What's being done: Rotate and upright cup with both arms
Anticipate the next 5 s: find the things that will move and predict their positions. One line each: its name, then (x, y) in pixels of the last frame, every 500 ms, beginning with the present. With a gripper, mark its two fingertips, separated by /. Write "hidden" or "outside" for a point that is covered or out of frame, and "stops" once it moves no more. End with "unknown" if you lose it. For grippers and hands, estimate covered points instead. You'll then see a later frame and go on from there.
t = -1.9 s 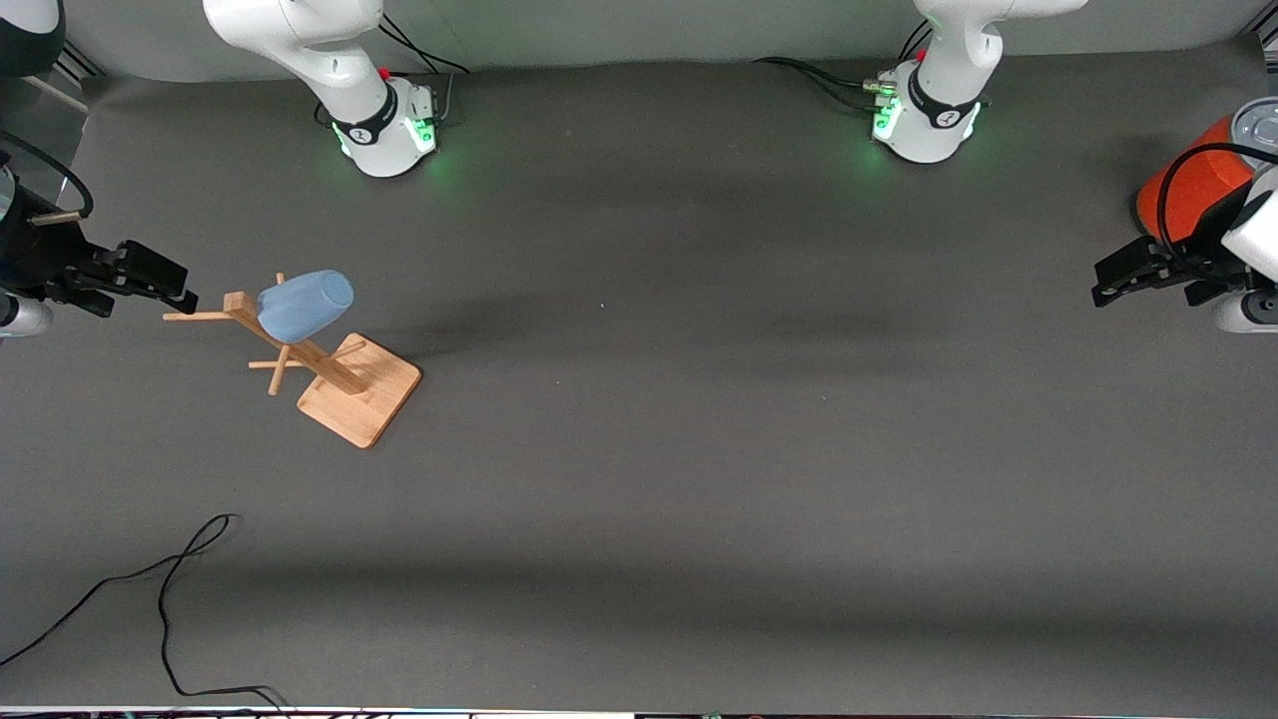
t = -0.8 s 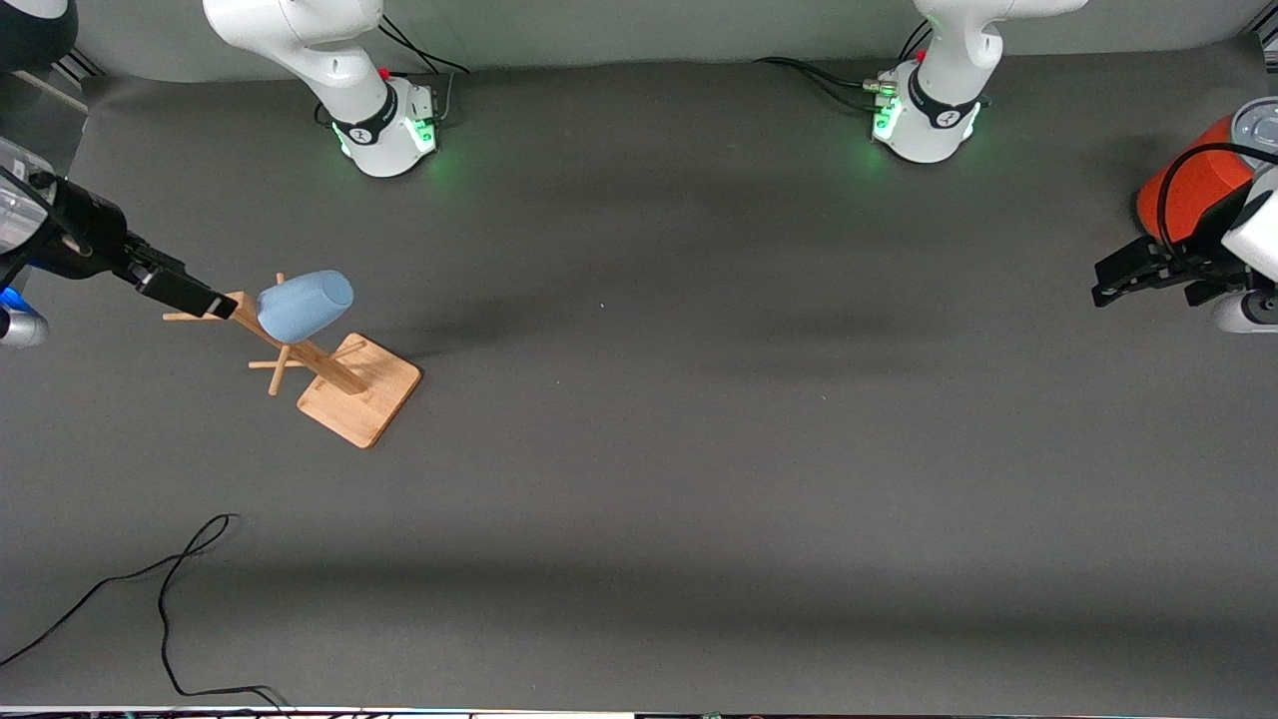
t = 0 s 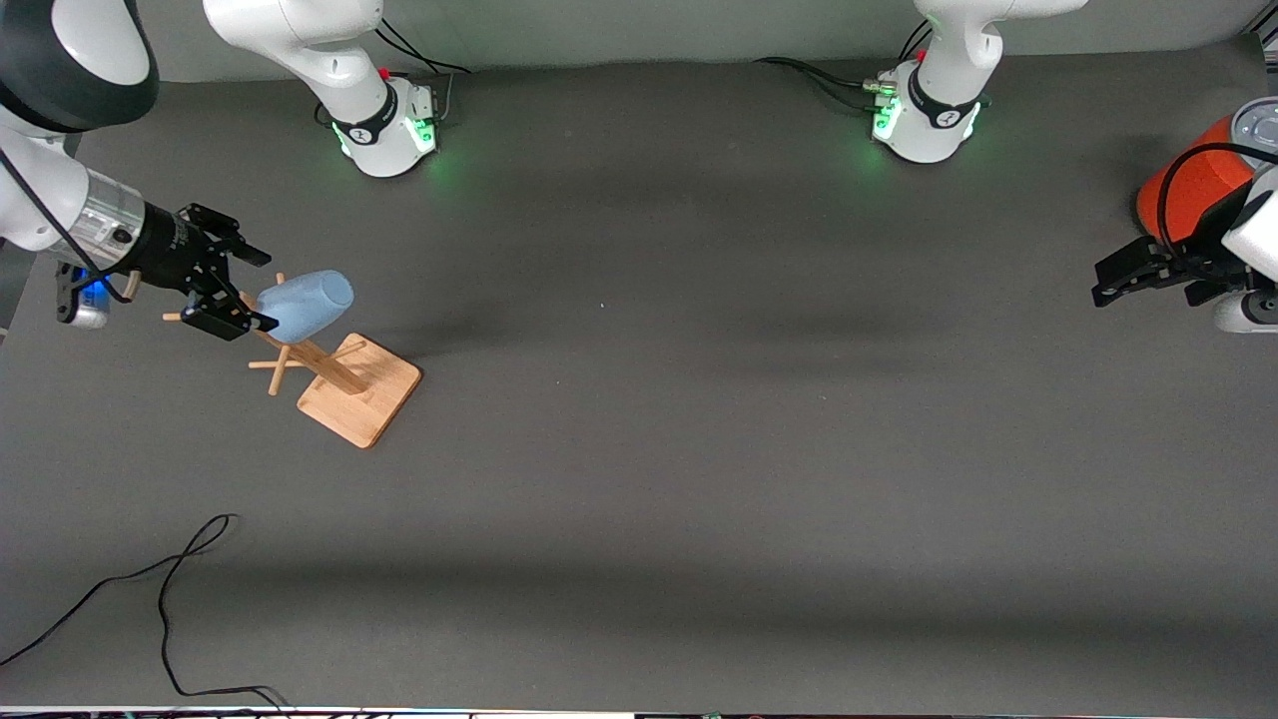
light blue cup: (306, 306) (306, 306) (306, 306) (306, 305) (309, 304) (313, 302) (352, 289) (463, 283) (579, 299) (643, 310) (665, 309)
robot's right gripper: (268, 264)/(274, 324) (299, 280)/(301, 338) (312, 278)/(314, 336) (319, 280)/(323, 333) (321, 284)/(324, 330) (322, 277)/(325, 323) (349, 267)/(353, 314) (461, 246)/(469, 293) (605, 286)/(614, 331) (655, 297)/(660, 336) (664, 290)/(670, 327)

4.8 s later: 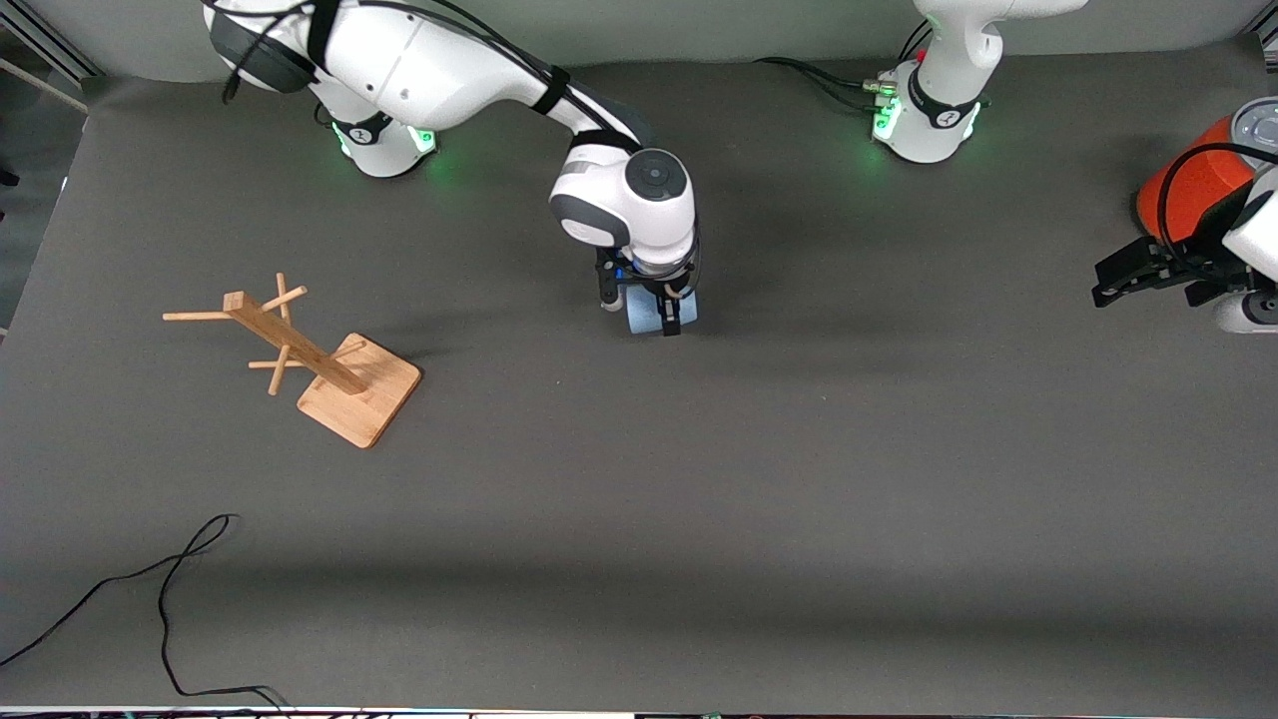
light blue cup: (661, 306) (670, 314) (680, 322) (685, 336) (689, 351) (693, 365) stops
robot's left gripper: (1100, 299)/(1187, 299) (1100, 299)/(1187, 298) (1099, 299)/(1187, 298) (1095, 298)/(1181, 298) (1081, 292)/(1165, 293) (996, 292)/(1077, 289) (833, 304)/(909, 291) (723, 344)/(786, 313) (676, 348)/(729, 319) (659, 346)/(709, 322) (654, 371)/(702, 349)
robot's right gripper: (664, 291)/(669, 328) (672, 296)/(678, 333) (680, 299)/(686, 345) (683, 306)/(688, 353) (635, 302)/(655, 352) (544, 344)/(583, 391) (379, 365)/(436, 400) (207, 341)/(272, 360) (140, 334)/(208, 347) (142, 347)/(213, 351) (151, 363)/(223, 363)

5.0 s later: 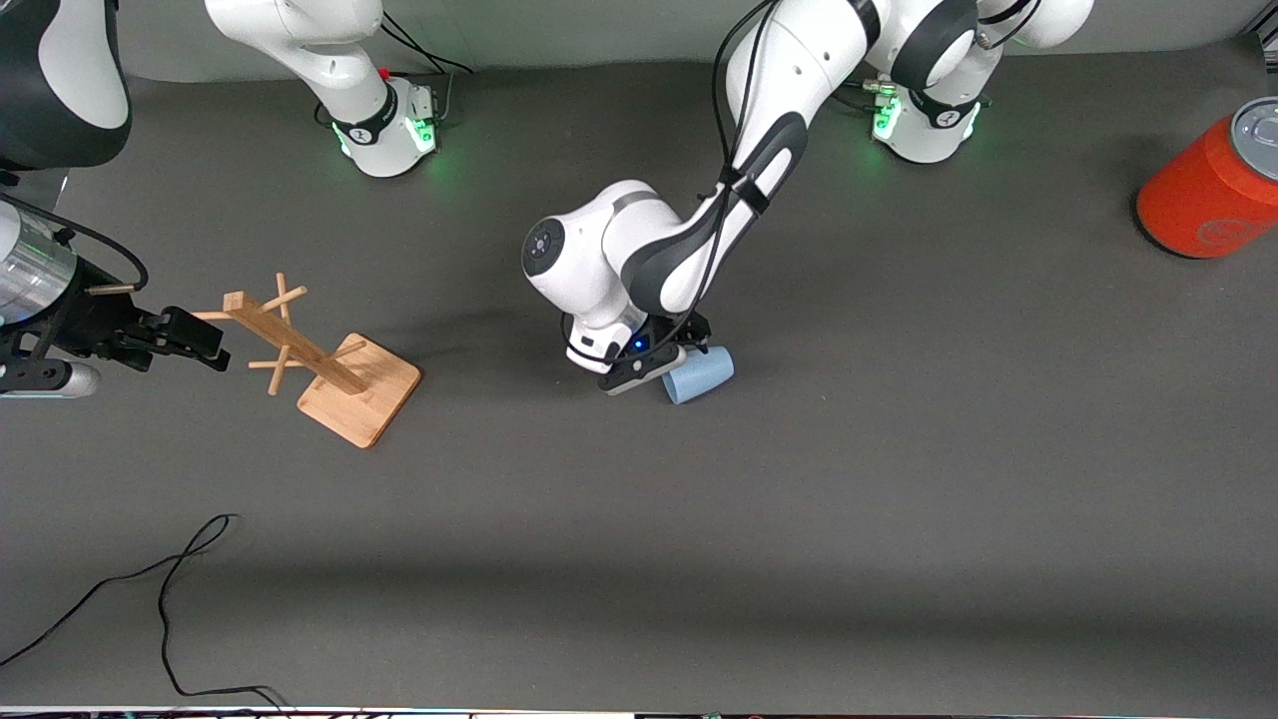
light blue cup: (697, 373) (698, 372) (701, 371) (715, 368) (721, 364) (711, 356) (709, 345) (716, 332) stops
robot's left gripper: (654, 371)/(702, 349) (666, 379)/(712, 357) (685, 372)/(729, 349) (699, 365)/(738, 342) (722, 353)/(730, 348) (719, 348)/(724, 346) (729, 338)/(734, 336) (733, 325)/(739, 324) (725, 329)/(730, 329) (720, 331)/(726, 331) (700, 335)/(740, 330)
robot's right gripper: (151, 363)/(223, 363) (154, 366)/(225, 366) (152, 366)/(223, 366) (155, 367)/(226, 368) (164, 369)/(234, 370) (164, 369)/(233, 370) (162, 369)/(234, 367) (151, 359)/(225, 357) (149, 352)/(223, 350) (141, 336)/(218, 333) (144, 336)/(220, 333)

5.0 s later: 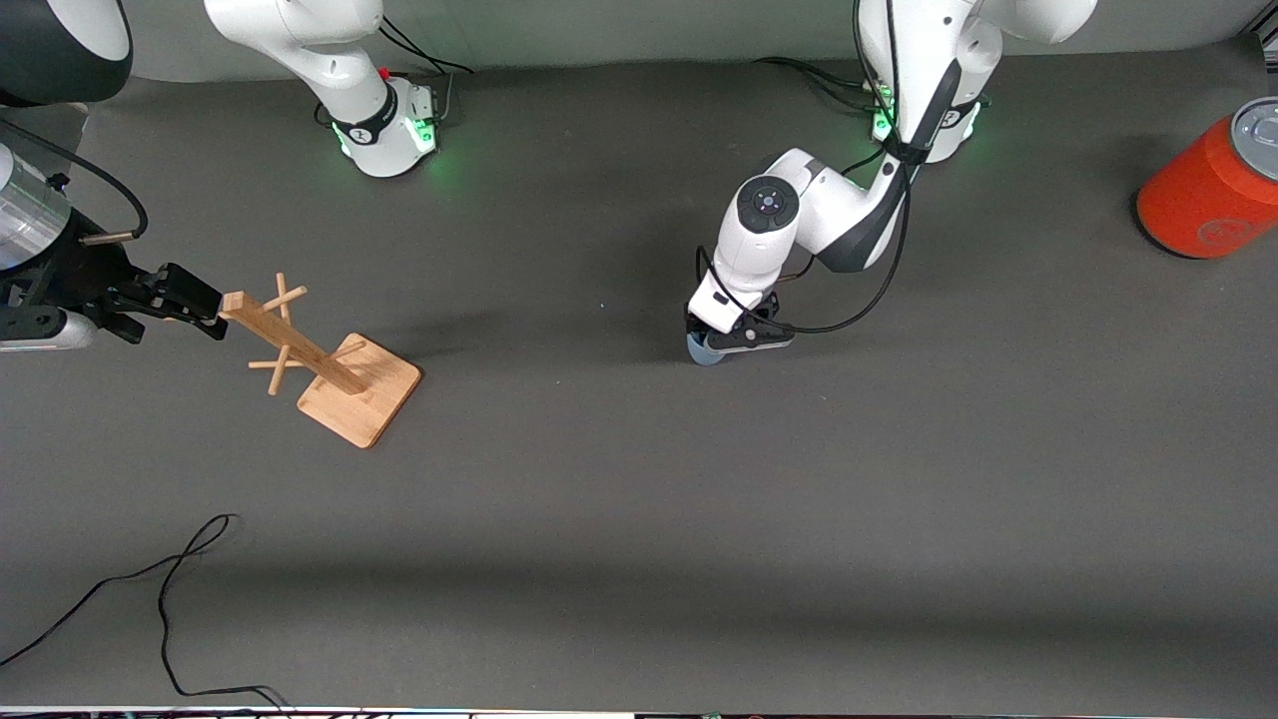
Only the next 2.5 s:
robot's left gripper: (700, 335)/(740, 330) (712, 310)/(770, 303) (889, 262)/(960, 258) (1021, 261)/(1098, 261) (1069, 281)/(1151, 281) (1071, 284)/(1155, 284)

